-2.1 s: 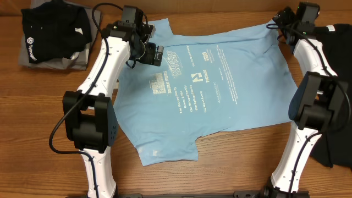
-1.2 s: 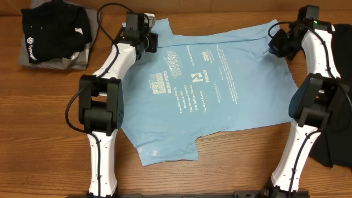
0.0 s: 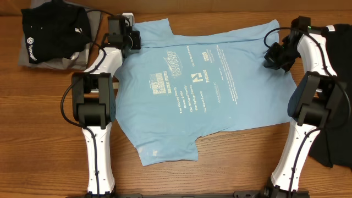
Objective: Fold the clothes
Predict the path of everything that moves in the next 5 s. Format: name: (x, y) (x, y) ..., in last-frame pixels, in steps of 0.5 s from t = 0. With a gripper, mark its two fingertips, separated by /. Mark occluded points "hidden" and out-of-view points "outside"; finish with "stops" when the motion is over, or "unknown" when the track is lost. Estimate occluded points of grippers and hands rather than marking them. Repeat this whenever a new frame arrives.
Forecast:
robot's left gripper: (135, 36)/(135, 36) (114, 33)/(116, 33) (100, 30)/(120, 28) (107, 10)/(136, 10) (109, 36)/(142, 35) (107, 82)/(139, 78) (137, 135)/(165, 136) (136, 155)/(163, 155) (133, 163)/(160, 160) (132, 163)/(156, 157) (147, 158)/(147, 158)
robot's right gripper: (265, 66)/(265, 66) (265, 68)/(265, 68) (267, 67)/(268, 67) (288, 45)/(302, 57) (294, 56)/(312, 68) (305, 49)/(330, 68) (336, 45)/outside (335, 52)/outside (333, 53)/outside (332, 54)/outside (326, 61)/(347, 81)

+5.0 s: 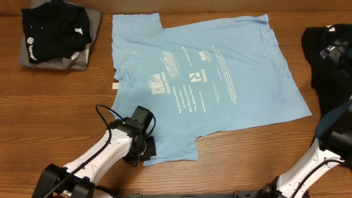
light blue T-shirt: (198, 81) (198, 81) (198, 81) (198, 81) (198, 81) (198, 78) (197, 71) (196, 64) stops
robot's left gripper: (147, 158)/(147, 158) (147, 158)/(147, 158) (146, 158)/(149, 157) (147, 158)/(148, 158) (147, 158)/(147, 158) (148, 150)/(148, 150) (138, 125)/(139, 125) (121, 103)/(121, 103) (125, 98)/(125, 98) (114, 89)/(115, 88) (108, 86)/(112, 84)
robot's right gripper: (326, 61)/(347, 81) (302, 88)/(323, 106) (296, 97)/(315, 115) (300, 103)/(316, 121) (301, 106)/(307, 113) (303, 113)/(303, 113) (304, 97)/(304, 97) (297, 78)/(297, 78) (284, 56)/(284, 56) (292, 54)/(292, 54) (291, 53)/(293, 54)

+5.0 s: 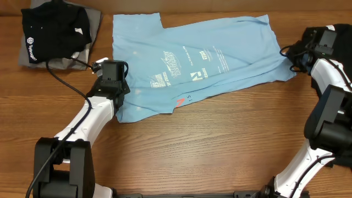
robot's left gripper: (108, 86)/(112, 84) (124, 89)/(135, 87) (143, 106)/(154, 104) (141, 107)/(153, 104) (138, 108)/(151, 102) (140, 110)/(151, 104) (140, 113)/(150, 107) (136, 111)/(146, 105) (137, 108)/(145, 104) (141, 102)/(141, 102) (141, 98)/(141, 98)
robot's right gripper: (291, 53)/(293, 54) (283, 50)/(299, 65) (280, 53)/(288, 61) (279, 55)/(288, 64) (279, 56)/(288, 65) stops

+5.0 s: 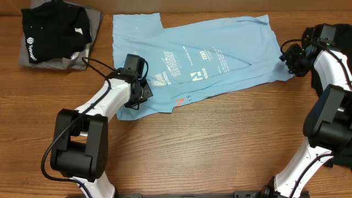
robot's left gripper: (141, 98)/(141, 98) (142, 85)/(142, 85) (140, 71)/(140, 71) (129, 78)/(145, 71) (133, 85)/(146, 78) (155, 92)/(168, 85) (159, 91)/(170, 85) (164, 78)/(164, 78) (153, 58)/(169, 52) (142, 78)/(149, 75) (144, 100)/(151, 98)
robot's right gripper: (280, 58)/(289, 67) (280, 58)/(289, 66) (280, 59)/(288, 67) (280, 59)/(288, 67) (279, 57)/(288, 66) (271, 56)/(280, 64) (272, 56)/(281, 64) (272, 56)/(282, 65) (272, 58)/(281, 66) (273, 62)/(279, 66) (272, 61)/(280, 67)

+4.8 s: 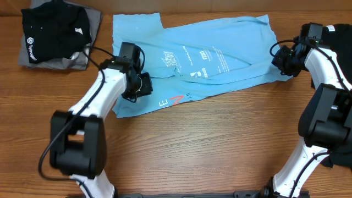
light blue T-shirt: (194, 62) (192, 63) (186, 67) (184, 68) (184, 68) (184, 68) (184, 68) (184, 68) (184, 68) (186, 69) (191, 71)
robot's left gripper: (142, 93)/(149, 91) (141, 102)/(151, 98) (126, 110)/(135, 105) (125, 110)/(136, 104) (125, 109)/(136, 103) (124, 107)/(135, 102) (122, 103)/(134, 98) (121, 100)/(133, 95) (119, 100)/(132, 95) (122, 103)/(124, 102) (124, 108)/(124, 108)
robot's right gripper: (272, 62)/(279, 67) (276, 60)/(284, 66) (272, 64)/(281, 70) (269, 67)/(275, 71) (274, 60)/(274, 60) (268, 52)/(278, 61) (280, 58)/(292, 70) (272, 64)/(277, 68) (269, 79)/(271, 80) (277, 90)/(277, 90) (283, 98)/(283, 98)

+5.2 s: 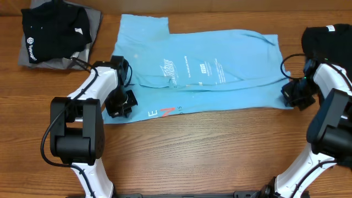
light blue T-shirt: (194, 73) (194, 73) (195, 74) (195, 74) (190, 79) (187, 81) (187, 81) (187, 81) (188, 82) (191, 84) (198, 87)
robot's left gripper: (126, 117)/(126, 117) (120, 117)/(120, 117) (129, 100)/(129, 100) (132, 110)/(132, 110) (125, 126)/(125, 126) (116, 118)/(117, 118) (109, 111)/(122, 103) (103, 112)/(127, 99) (103, 111)/(127, 98) (110, 103)/(133, 91) (111, 64)/(134, 53)
robot's right gripper: (287, 106)/(287, 106) (310, 105)/(310, 105) (304, 94)/(304, 94) (295, 89)/(295, 89) (292, 88)/(292, 88) (292, 83)/(292, 83) (276, 97)/(276, 97) (274, 103)/(274, 103) (275, 109)/(275, 109) (293, 124)/(293, 124) (304, 98)/(317, 119)

